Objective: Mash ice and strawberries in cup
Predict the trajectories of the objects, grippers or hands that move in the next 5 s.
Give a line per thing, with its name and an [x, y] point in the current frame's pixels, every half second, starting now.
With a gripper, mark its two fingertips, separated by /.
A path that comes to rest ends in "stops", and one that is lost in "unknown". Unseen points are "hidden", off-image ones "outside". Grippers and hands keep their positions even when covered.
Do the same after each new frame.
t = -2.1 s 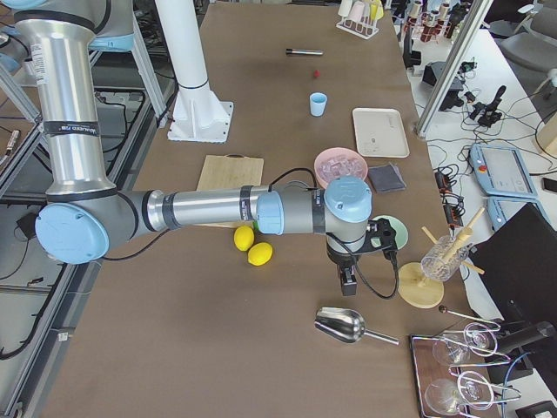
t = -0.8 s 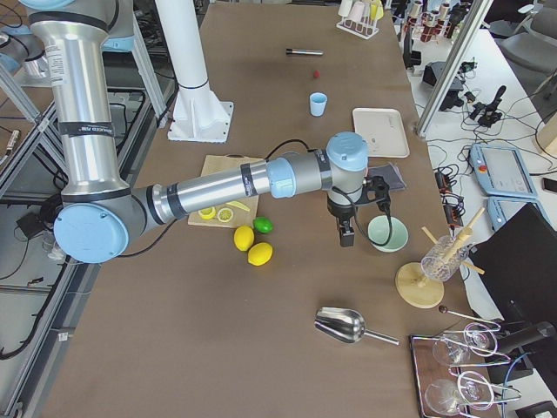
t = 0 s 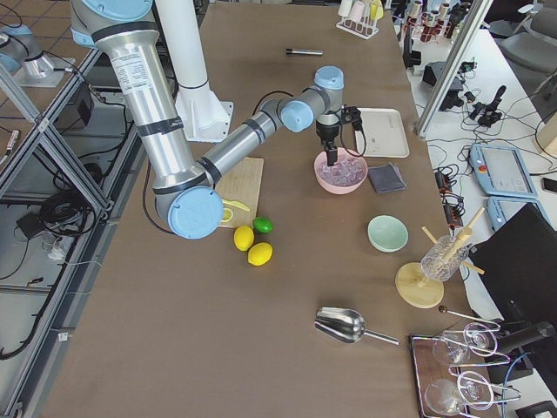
clear ice cube: [328, 171] [328, 171] [328, 171] [328, 171] [328, 171] [329, 166] [333, 148] [337, 130] [333, 117] [325, 106] [317, 95]
robot's right gripper: [324, 148]/[330, 166] [325, 152]/[327, 168] [327, 157]/[328, 172] [329, 158]/[330, 170] [329, 164]/[330, 173] [328, 165]/[328, 172] [333, 161]/[333, 166] [340, 131]/[340, 137] [336, 99]/[336, 104] [327, 87]/[327, 92] [321, 89]/[321, 94]

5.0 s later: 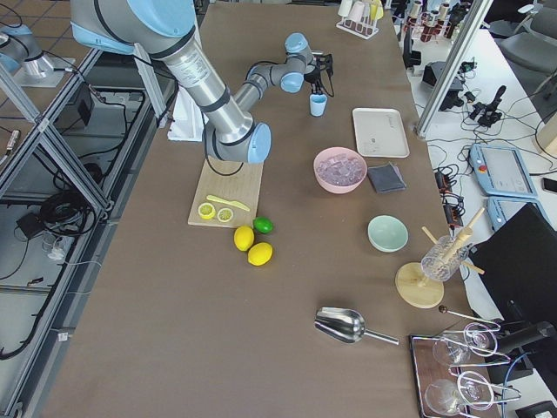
clear ice cube: [352, 173] [352, 173] [352, 173] [352, 173] [352, 173] [352, 173] [352, 173] [352, 173] [350, 170] [343, 151] [335, 131]
robot's right gripper: [321, 89]/[321, 94] [322, 85]/[322, 100] [334, 107]/[336, 123] [342, 141]/[351, 158] [342, 152]/[352, 166] [342, 161]/[352, 173] [343, 166]/[351, 175] [344, 171]/[349, 176] [345, 170]/[350, 175] [348, 158]/[353, 163] [340, 130]/[343, 136]

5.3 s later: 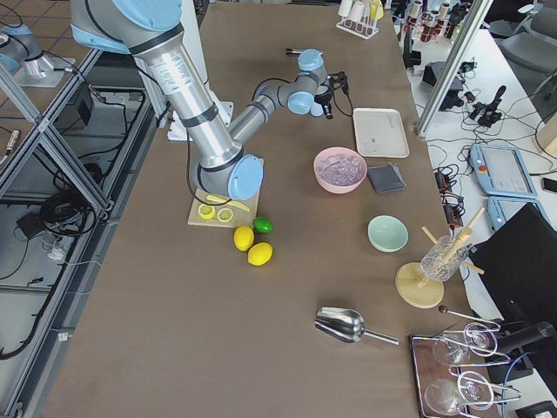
clear ice cube: [330, 118] [322, 102] [316, 92] [317, 95] [318, 97] hidden hidden hidden hidden hidden hidden
robot's right gripper: [329, 112]/[331, 118] [317, 91]/[317, 97] [317, 87]/[317, 93] [318, 90]/[318, 95] [320, 85]/[320, 96] [328, 96]/[328, 111] [347, 123]/[349, 137] [362, 147]/[364, 160] [366, 160]/[368, 172] [362, 156]/[365, 168] [357, 161]/[359, 174]

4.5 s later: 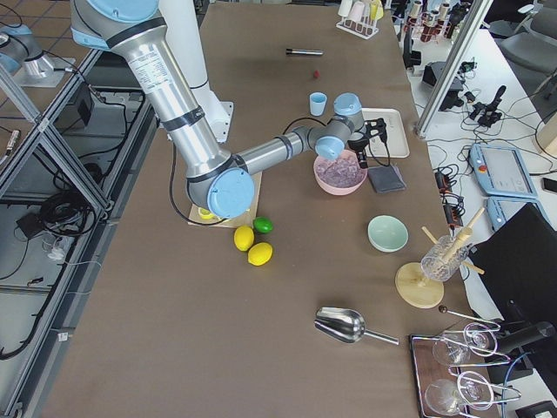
clear ice cube: [352, 172] [352, 172] [352, 172] [352, 172] [352, 172] [353, 173] [353, 173] [353, 174] [353, 174] [353, 172] [348, 150]
robot's right gripper: [363, 156]/[365, 168] [358, 161]/[360, 173] [351, 161]/[353, 171] [348, 164]/[350, 173] [348, 166]/[349, 173] [351, 167]/[351, 169] [353, 166]/[354, 169] [353, 163]/[354, 174] [352, 164]/[354, 175] [353, 168]/[354, 173] [358, 165]/[358, 170]

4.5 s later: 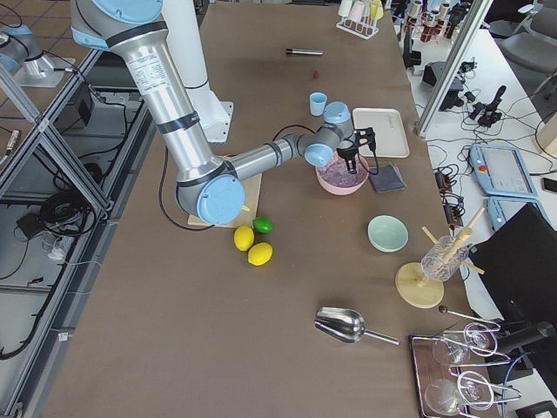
clear ice cube: [353, 173] [348, 151] [342, 129] [330, 109] [312, 93] [314, 95] [316, 97] hidden hidden hidden hidden
robot's right gripper: [353, 168]/[354, 174] [357, 165]/[358, 170] [353, 136]/[353, 141] [327, 95]/[326, 100] [310, 85]/[309, 90] [316, 86]/[315, 90] [319, 87]/[318, 92] [319, 84]/[317, 95] [324, 93]/[321, 110] [324, 107]/[323, 124] [328, 123]/[329, 140]

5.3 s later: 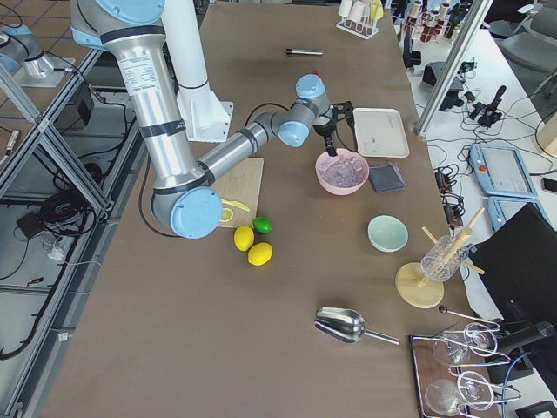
robot's left gripper: outside/[319, 2] outside/[320, 2] outside/[321, 5] [322, 12]/[322, 17] [325, 30]/[325, 36] [325, 36]/[324, 43] [325, 39]/[325, 45] [324, 38]/[324, 45] [322, 44]/[323, 51] [318, 56]/[318, 63] [316, 62]/[316, 70]
robot's right gripper: [332, 138]/[335, 156] [334, 182]/[340, 204] [318, 220]/[325, 248] [312, 229]/[319, 258] [312, 229]/[319, 259] stops

